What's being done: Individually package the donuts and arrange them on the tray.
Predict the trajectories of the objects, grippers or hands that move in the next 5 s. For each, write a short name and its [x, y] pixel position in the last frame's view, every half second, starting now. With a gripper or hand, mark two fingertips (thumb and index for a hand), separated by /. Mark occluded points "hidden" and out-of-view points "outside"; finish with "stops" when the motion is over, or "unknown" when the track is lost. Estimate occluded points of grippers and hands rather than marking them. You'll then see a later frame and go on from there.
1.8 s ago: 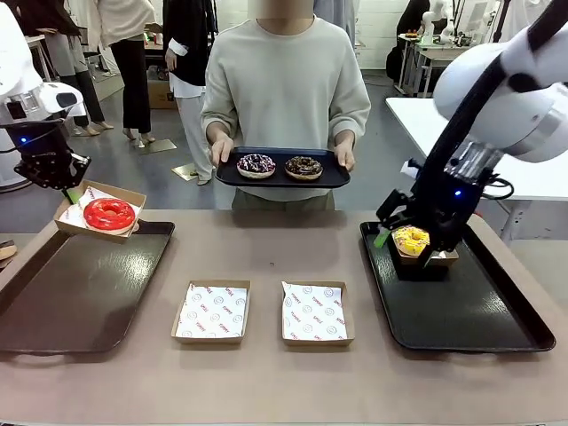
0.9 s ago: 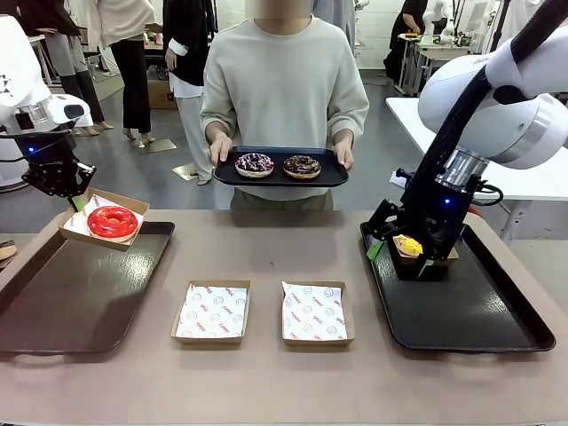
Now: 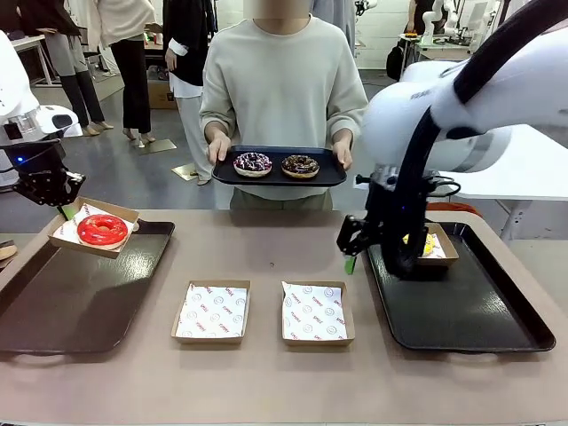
red glazed donut: [102, 232] [104, 236] [106, 240] [110, 244] [118, 245] [125, 247] stops
paper-lined cardboard box: [94, 227] [96, 232] [98, 236] [103, 239] [111, 241] [117, 244] [119, 245] stops
paper-lined cardboard box: [317, 313] [317, 313] [317, 313] [317, 313] [317, 313] [317, 313] [317, 313] [317, 313] [318, 313] [321, 313] [324, 281]
robot's left gripper: [68, 220]/[68, 220] [70, 227]/[70, 227] [73, 229]/[73, 229] [79, 232]/[79, 232] [86, 233]/[85, 233] [94, 235]/[94, 235] [96, 238]/[96, 238] [110, 235]/[79, 235] [109, 235]/[80, 235] [112, 232]/[74, 233] [111, 216]/[74, 224]
robot's right gripper: [394, 275]/[349, 272] [377, 284]/[332, 283] [373, 299]/[329, 297] [373, 310]/[329, 308] [373, 312]/[329, 310] [373, 311]/[329, 309] [373, 312]/[329, 310] [356, 315]/[344, 315] [351, 315]/[348, 315] [349, 315]/[349, 315] [349, 299]/[348, 299]

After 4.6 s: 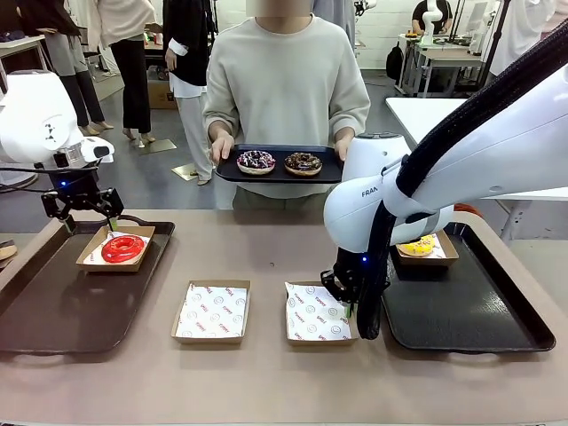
paper-lined cardboard box: [321, 313] [325, 273] [322, 234] [312, 210] [305, 206] [304, 204] [304, 204] [304, 205] [304, 206] [303, 206] [311, 201]
chocolate donut with sprinkles: [304, 163] [302, 163] [301, 164] [300, 164] [297, 164] [294, 166] [291, 148] [295, 180] [300, 201] [303, 202] [310, 198]
hand on the left: [225, 158]/[217, 164] [224, 158]/[217, 164] [224, 157]/[216, 163] [226, 148]/[213, 160] [254, 139]/[255, 149] [284, 160]/[308, 163] [283, 148]/[308, 148] [286, 176]/[312, 178] [292, 188]/[315, 194] [268, 175]/[278, 185] [214, 158]/[203, 170]
robot's left gripper: [112, 231]/[74, 232] [104, 207]/[67, 220] [15, 181]/outside outside outside outside stops
robot's right gripper: [349, 315]/[349, 315] [350, 287]/[349, 286] [358, 224]/[358, 224] [339, 207]/[338, 207] [334, 202]/[333, 202] stops

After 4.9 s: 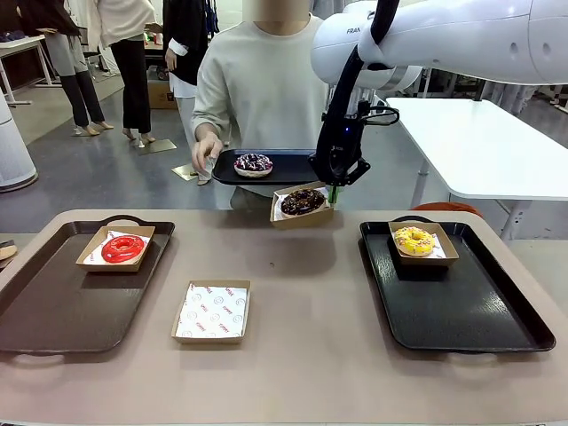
paper-lined cardboard box: [303, 206] [343, 182] [390, 201] [428, 237] [438, 256] [441, 264] [442, 266] [443, 268] [443, 268] [442, 274] [440, 287]
chocolate donut with sprinkles: [303, 202] [338, 180] [383, 199] [420, 237] [430, 259] [433, 268] [434, 270] [434, 271] [434, 271] [433, 276] [431, 290]
hand on the left: [214, 157]/[202, 170] [214, 163]/[205, 169] [214, 164]/[206, 167] [218, 162]/[210, 166] [225, 161]/[217, 165] stops
hand on the right: outside [329, 161]/[336, 168] [330, 161]/[337, 168] [336, 162]/[343, 169] [344, 163]/[351, 169] stops
robot's left gripper: outside outside [53, 168]/[26, 207] [127, 208]/[87, 234] [154, 239]/[111, 256] [175, 265]/[130, 276] [194, 297]/[149, 301] [201, 312]/[156, 312] [200, 311]/[155, 312] [201, 310]/[156, 311] [206, 307]/[161, 307]
robot's right gripper: [332, 201]/[332, 201] [351, 185]/[350, 185] [437, 193]/[436, 193] [459, 236]/[459, 236] [469, 254]/[469, 254] [473, 268]/[473, 268] [473, 266]/[472, 266] [473, 266]/[472, 266] [473, 266]/[472, 266] [473, 268]/[472, 268] [473, 283]/[472, 283]

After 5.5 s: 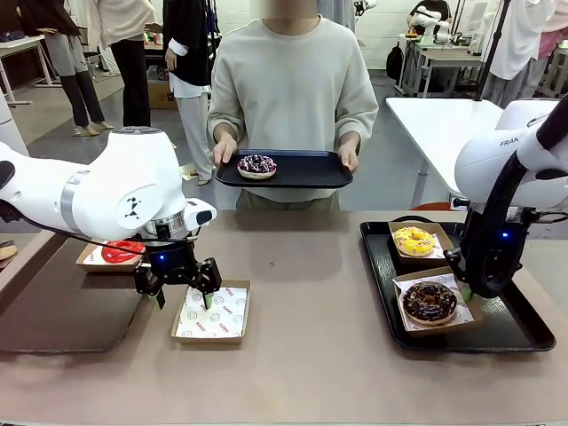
paper-lined cardboard box: [212, 311] [212, 311] [212, 311] [214, 311] [216, 296] [218, 269] [225, 235] [230, 217] stops
hand on the left: [225, 162]/[217, 167] [225, 162]/[217, 166] [225, 162]/[217, 166] [225, 161]/[217, 165] [225, 160]/[217, 165] [225, 159]/[217, 164] [227, 158]/[217, 164] [232, 144]/[217, 158] [244, 146]/[242, 156] [257, 153]/[273, 156] [254, 172]/[274, 175]
robot's left gripper: [209, 308]/[165, 309] [205, 310]/[170, 311] [193, 313]/[183, 314] [192, 314]/[185, 314] [188, 312]/[188, 312] [187, 277]/[186, 277] [196, 232]/[195, 232] [201, 215]/[201, 216] [200, 211]/[199, 211] stops
robot's right gripper: [468, 298]/[468, 298] [472, 300]/[461, 298] [486, 298]/[448, 294] [490, 296]/[447, 291] [496, 292]/[449, 285] [529, 260]/[499, 229] outside outside outside stops

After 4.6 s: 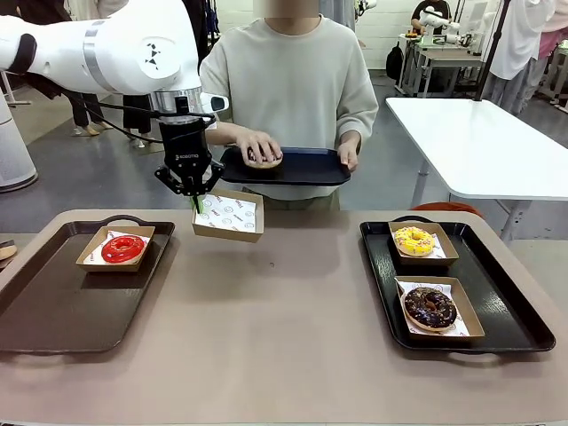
paper-lined cardboard box: [228, 215] [228, 216] [229, 218] [229, 218] [227, 218] [205, 215] [107, 221] [61, 263] [55, 278] [55, 283] [53, 290]
dark donut with white drizzle: [263, 157] [250, 181] [237, 206] [233, 215] [232, 214] [213, 212] [125, 215] [78, 259] [71, 273] [71, 279] [69, 286]
small black serving tray: [283, 166] [283, 167] [283, 168] [281, 168] [276, 168] [272, 167] [274, 166] [301, 161] [347, 153] [385, 147] [413, 143]
hand on the left: [260, 154]/[280, 156] [252, 176]/[273, 180] [245, 197]/[266, 204] [243, 174]/[261, 179] [230, 156]/[236, 160] [211, 159]/[204, 164] [212, 158]/[205, 164] [239, 155]/[234, 164] [289, 151]/[288, 160] [341, 150]/[343, 159] [391, 152]/[391, 160]
hand on the right: [344, 163]/[351, 170] [344, 163]/[351, 170] [343, 163]/[350, 170] [340, 163]/[348, 169] [335, 162]/[342, 169] [329, 162]/[337, 168] [331, 160]/[339, 165] [355, 152]/[362, 156] [390, 140]/[394, 143] [408, 132]/[411, 135] [412, 126]/[416, 130]
robot's left gripper: [200, 211]/[199, 211] [199, 211]/[199, 211] [199, 211]/[199, 211] [199, 211]/[199, 211] [199, 211]/[199, 211] [185, 206]/[184, 206] [75, 215]/[74, 215] [22, 262]/[22, 262] [22, 278]/[21, 278] stops

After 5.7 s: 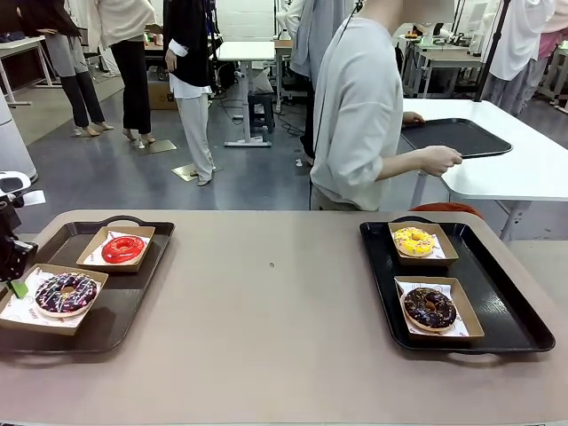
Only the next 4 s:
small black serving tray: [453, 138] [468, 140] [479, 150] [484, 159] stops
hand on the left: [461, 155]/[460, 162] [478, 158]/[479, 163] [485, 164]/[491, 169] [489, 168]/[496, 174] stops
hand on the right: [419, 119]/[422, 122] [431, 127]/[436, 123] [448, 135]/[453, 131] [453, 142]/[459, 139] stops
robot's left gripper: [19, 298]/[19, 298] [22, 304]/[21, 304] [25, 305]/[20, 305] [31, 305]/[14, 306] [35, 298]/[4, 300] [34, 254]/outside [35, 254]/outside [35, 254]/outside [12, 212]/outside

